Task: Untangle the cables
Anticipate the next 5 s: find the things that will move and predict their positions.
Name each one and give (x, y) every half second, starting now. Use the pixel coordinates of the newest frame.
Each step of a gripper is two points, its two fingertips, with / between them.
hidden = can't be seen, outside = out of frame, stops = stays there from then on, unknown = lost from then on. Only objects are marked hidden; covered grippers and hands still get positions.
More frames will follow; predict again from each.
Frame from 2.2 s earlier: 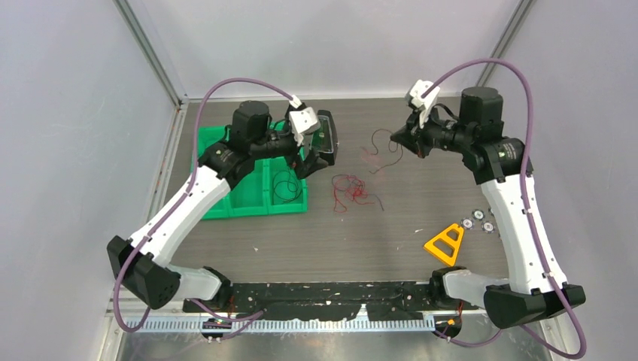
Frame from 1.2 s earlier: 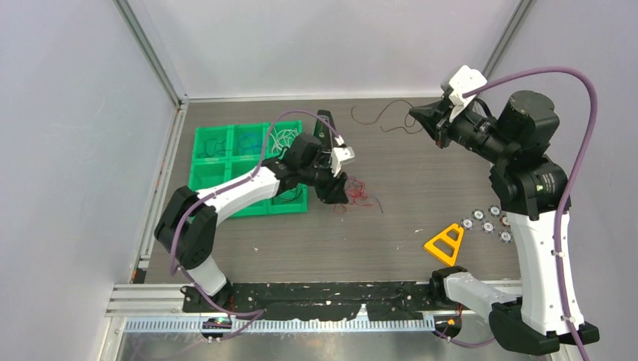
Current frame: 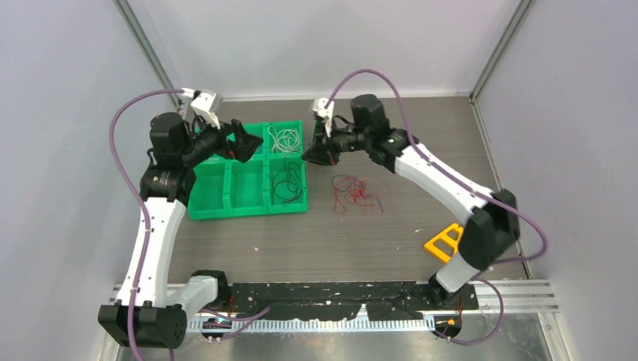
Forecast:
dark brown cable: (297, 174) (285, 181) stops
thin purple cable: (353, 189) (353, 189) (353, 189) (353, 189) (353, 189) (353, 189) (353, 189) (360, 190) (365, 197) (369, 204) (365, 196)
red cable: (352, 193) (352, 193) (352, 193) (352, 193) (352, 193) (352, 195) (352, 198) (360, 208) (373, 231) (385, 246) (387, 244)
pink cable: (358, 191) (358, 191) (358, 191) (358, 191) (358, 191) (358, 193) (360, 196) (368, 205) (379, 228) (391, 243) (394, 242)
robot's left gripper: (238, 128)/(263, 138) (219, 133)/(246, 140) (220, 133)/(245, 139) (221, 132)/(246, 139) (226, 132)/(249, 139) (276, 140)/(293, 156) (287, 155)/(301, 172) (309, 156)/(316, 170) (337, 175)/(342, 188) (356, 182)/(368, 199) (351, 197)/(351, 198)
robot's right gripper: (303, 157)/(303, 156) (285, 164)/(285, 163) (291, 180)/(291, 179) (297, 160)/(297, 159) (292, 181)/(294, 166) (353, 173)/(364, 155) (358, 193)/(359, 191) (366, 181)/(366, 180) (384, 222)/(384, 221) (401, 226)/(401, 225) (406, 225)/(406, 224)

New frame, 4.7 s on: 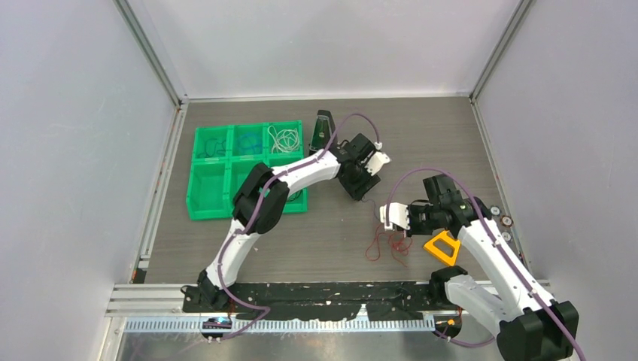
thin purple cable: (371, 203) (360, 188) (298, 111) (232, 99) (209, 139) (211, 148) (211, 148) (211, 148) hidden (211, 148) (211, 148)
red cable: (387, 244) (388, 243) (389, 242) (384, 223) (380, 201) (372, 189) (367, 195) (362, 203) (310, 164) (243, 152) (203, 176)
pink cable: (394, 242) (395, 241) (396, 239) (390, 218) (387, 196) (380, 182) (378, 184) (375, 188) (382, 198) (393, 202) (399, 199)
robot's left gripper: (353, 189)/(361, 200) (342, 181)/(342, 182) (290, 95)/(291, 96) (215, 75)/(216, 75) (201, 113)/(202, 114) (205, 139)/(223, 143) (258, 106)/(279, 130) (359, 172)/(367, 193) (341, 176)/(341, 177) (255, 126)/(256, 126) (204, 167)/(205, 168)
robot's right gripper: (404, 226)/(404, 225) (406, 224)/(406, 223) (405, 221)/(405, 219) (398, 202)/(398, 201) (390, 183)/(391, 182) (381, 167)/(381, 166) (375, 165)/(375, 164) (374, 172)/(374, 171) (373, 173)/(373, 172) (388, 189)/(389, 188) (387, 186)/(387, 185)

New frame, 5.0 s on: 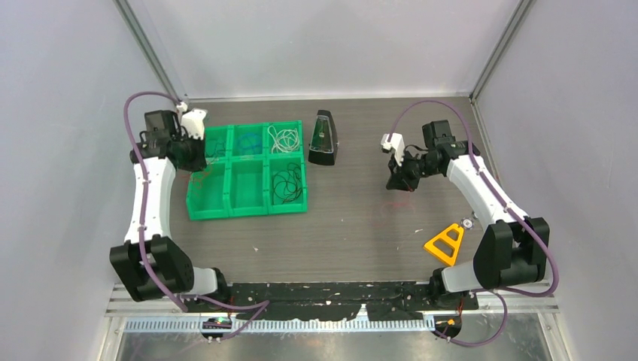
red cable: (202, 175) (209, 191) (211, 194) (211, 194) hidden hidden hidden (211, 194) stops
pink cable: (399, 199) (399, 196) (384, 187) (359, 176) (348, 182) (334, 162) (285, 165) (241, 169) (238, 175) (247, 184) (247, 190)
robot's left gripper: (204, 164)/(206, 164) (207, 179)/(218, 180) (200, 147)/(227, 159) (312, 143)/(324, 170) (363, 160)/(365, 170) (319, 145)/(319, 145) (246, 127)/(247, 127) (227, 147)/(227, 147) (230, 168)/(231, 168) (245, 187)/(246, 187) (234, 182)/(241, 184)
robot's right gripper: (387, 187)/(387, 186) (388, 184)/(388, 183) (379, 170)/(379, 169) (352, 143)/(353, 143) (336, 143)/(336, 142) (353, 135)/(359, 124) (353, 154)/(366, 132) (352, 158)/(364, 137) stops

